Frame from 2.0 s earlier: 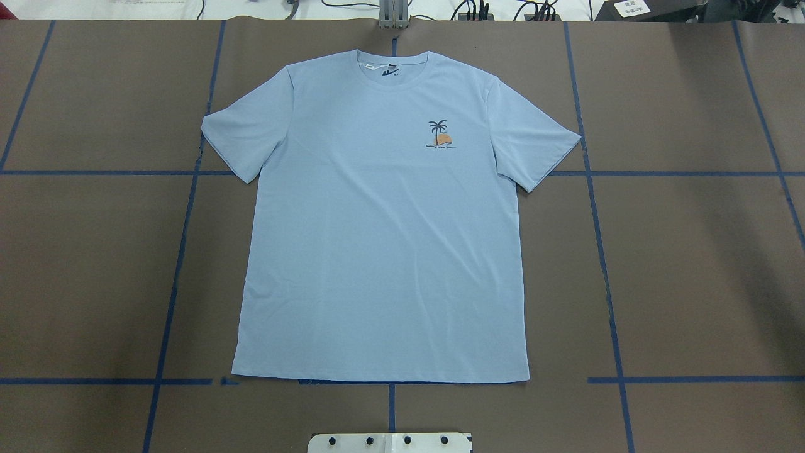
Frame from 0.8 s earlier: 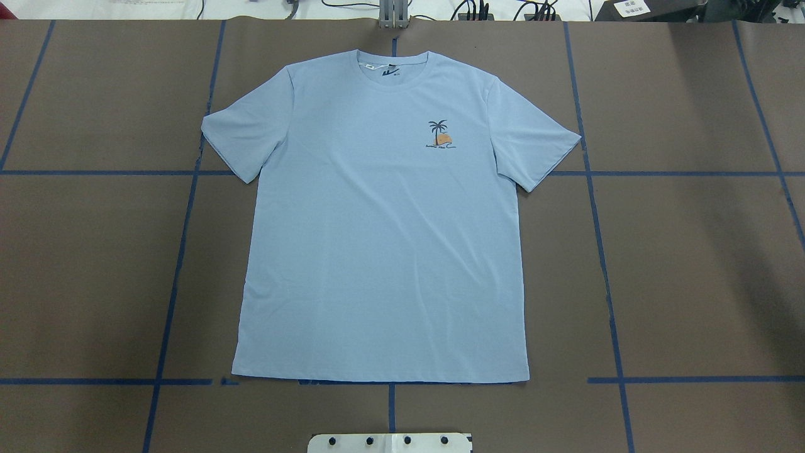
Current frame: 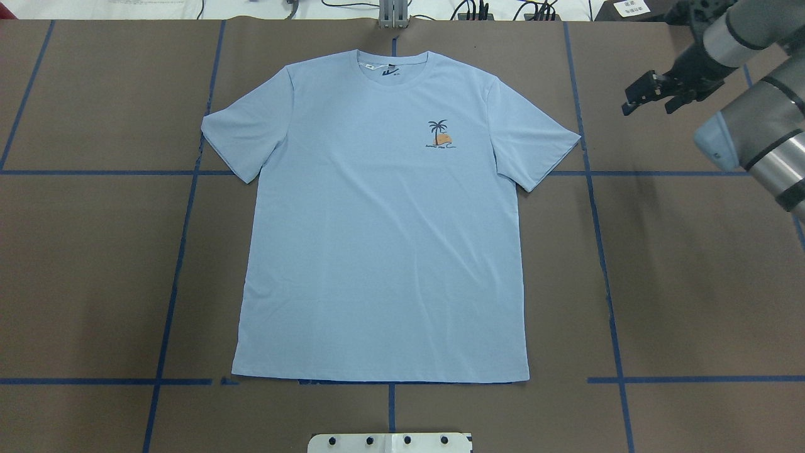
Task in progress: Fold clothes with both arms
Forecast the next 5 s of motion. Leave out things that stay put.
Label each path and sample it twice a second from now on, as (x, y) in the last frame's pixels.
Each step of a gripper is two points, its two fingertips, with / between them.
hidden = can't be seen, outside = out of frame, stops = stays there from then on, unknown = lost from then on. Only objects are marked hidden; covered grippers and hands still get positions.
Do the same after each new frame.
robot's left gripper: outside outside outside outside outside outside outside outside (70, 128)/(106, 126) (159, 132)/(196, 130) (187, 131)/(218, 131)
robot's right gripper: (615, 111)/(656, 110) (565, 116)/(603, 118) (565, 127)/(599, 131) (565, 134)/(589, 137) (558, 137)/(558, 137) (472, 130)/(473, 130) (440, 121)/(441, 122) (424, 115)/(455, 126) (451, 124)/(491, 139) (471, 133)/(512, 148) (475, 135)/(516, 149)

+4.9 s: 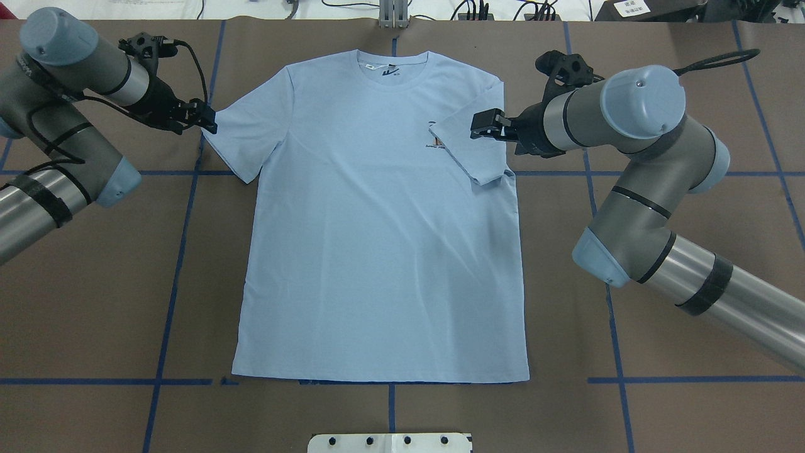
robot's left gripper: (183, 132)/(216, 131) (192, 126)/(217, 126) (197, 124)/(218, 124) (208, 125)/(214, 125) (244, 117)/(244, 117) (298, 116)/(298, 116) (321, 115)/(321, 114) (335, 123)/(350, 118) (309, 149)/(342, 135) (285, 178)/(319, 165) (282, 181)/(317, 167)
robot's right gripper: (475, 134)/(516, 149) (475, 134)/(516, 149) (475, 134)/(517, 149) (475, 134)/(516, 148) (475, 133)/(516, 148) (476, 133)/(517, 148) (477, 133)/(518, 148) (476, 132)/(517, 147) (463, 184)/(506, 206) (479, 314)/(524, 338) (512, 361)/(551, 386)

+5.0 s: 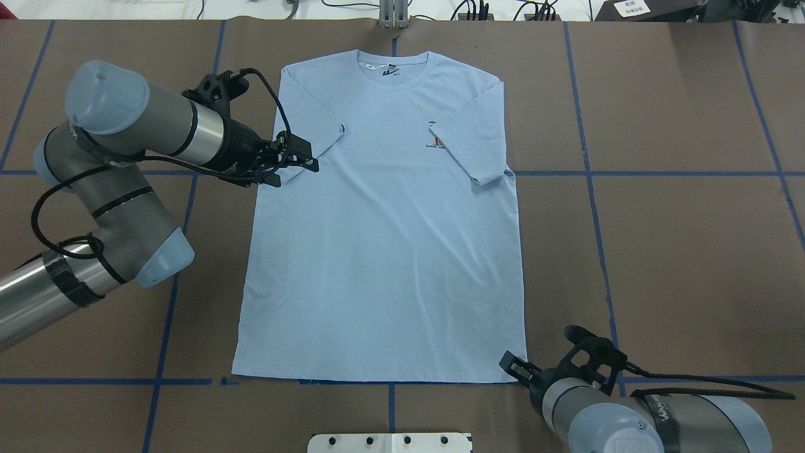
robot's left gripper: (282, 181)/(317, 167) (283, 182)/(317, 168) (282, 182)/(317, 168) (281, 183)/(316, 168) (263, 254)/(299, 237) (232, 355)/(273, 342) (228, 390)/(258, 381) (230, 388)/(256, 380) (227, 379)/(254, 370) (231, 375)/(251, 369) (241, 360)/(241, 360)
robot's right gripper: (513, 361)/(551, 386) (517, 368)/(544, 386) (513, 370)/(535, 385) (523, 376)/(524, 377) (521, 369)/(521, 369) stops

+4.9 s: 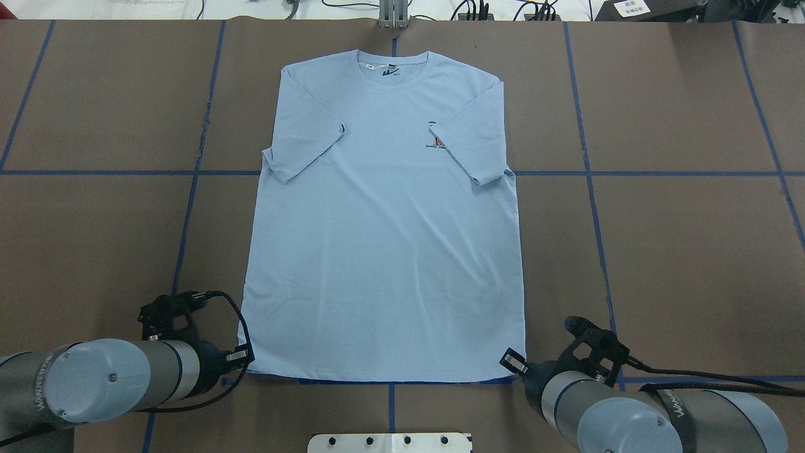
light blue T-shirt: (386, 221) (388, 215) (389, 209) (391, 203) (392, 183) (392, 165) stops
robot's left gripper: (241, 362)/(241, 362) (245, 378)/(245, 378) (240, 390)/(240, 390) (276, 273)/(277, 273) (266, 180)/(266, 180) (262, 129)/(262, 129) (262, 115)/(262, 115) (262, 113)/(263, 113) (257, 114)/(271, 110) (276, 118)/(294, 112) (277, 122)/(296, 114)
robot's right gripper: (521, 366)/(521, 366) (531, 374)/(532, 374) (561, 368)/(562, 368) (531, 255)/(532, 256) (535, 144)/(536, 144) (520, 109)/(521, 109) (508, 104)/(509, 104) (504, 101)/(505, 101) (493, 93)/(504, 98) (496, 114)/(519, 127) (506, 181)/(534, 203)

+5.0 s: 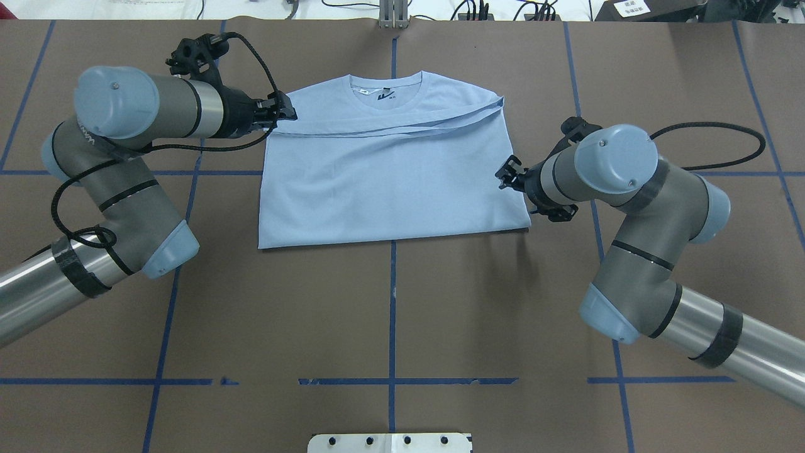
light blue T-shirt: (390, 161) (390, 161) (390, 161) (394, 167) (418, 204) (484, 305) (488, 312) stops
robot's left gripper: (277, 122)/(295, 114) (275, 122)/(294, 114) (277, 121)/(295, 113) (277, 120)/(295, 112) (279, 119)/(297, 110) (276, 120)/(299, 108) (281, 126)/(304, 113) (282, 195)/(306, 180) (288, 288)/(313, 272) (309, 320)/(334, 304) (310, 321)/(333, 308)
robot's right gripper: (505, 184)/(534, 207) (506, 207)/(534, 228) (515, 215)/(533, 229) (520, 222)/(521, 223) (544, 296)/(546, 297) (586, 449)/(590, 450) outside (539, 386)/(590, 409) (554, 268)/(596, 297) (561, 249)/(602, 279) (564, 248)/(606, 279)

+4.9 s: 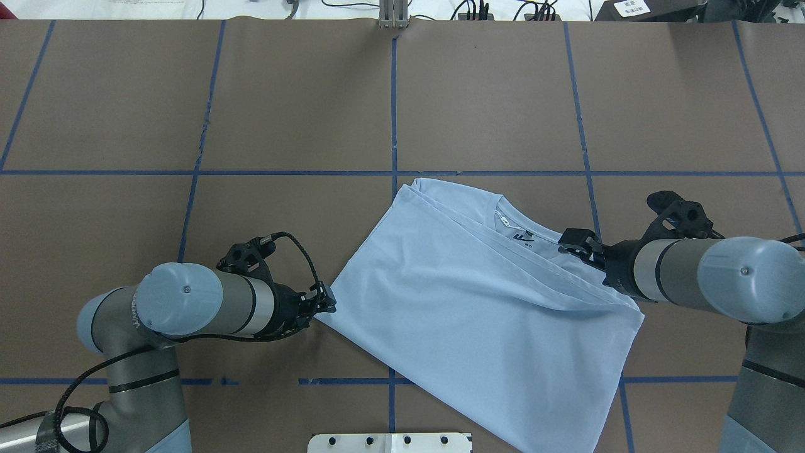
light blue T-shirt: (488, 313) (488, 313) (488, 313) (488, 313) (484, 312) (462, 293) (443, 273) (411, 227) (400, 211) stops
robot's left gripper: (310, 321)/(334, 307) (312, 323)/(334, 310) (313, 323)/(335, 311) (315, 322)/(333, 312) (324, 312)/(325, 312) (304, 256)/(304, 255) (317, 133)/(317, 133) (310, 87)/(318, 83) (306, 96)/(325, 85) (306, 105)/(325, 94) (308, 111)/(327, 99)
robot's right gripper: (564, 248)/(605, 278) (568, 250)/(609, 281) (568, 251)/(610, 281) (567, 253)/(609, 284) (567, 254)/(609, 285) (565, 255)/(607, 286) (542, 253)/(582, 285) (517, 254)/(556, 287) (485, 269)/(525, 300) (462, 291)/(501, 318) (461, 293)/(499, 319)

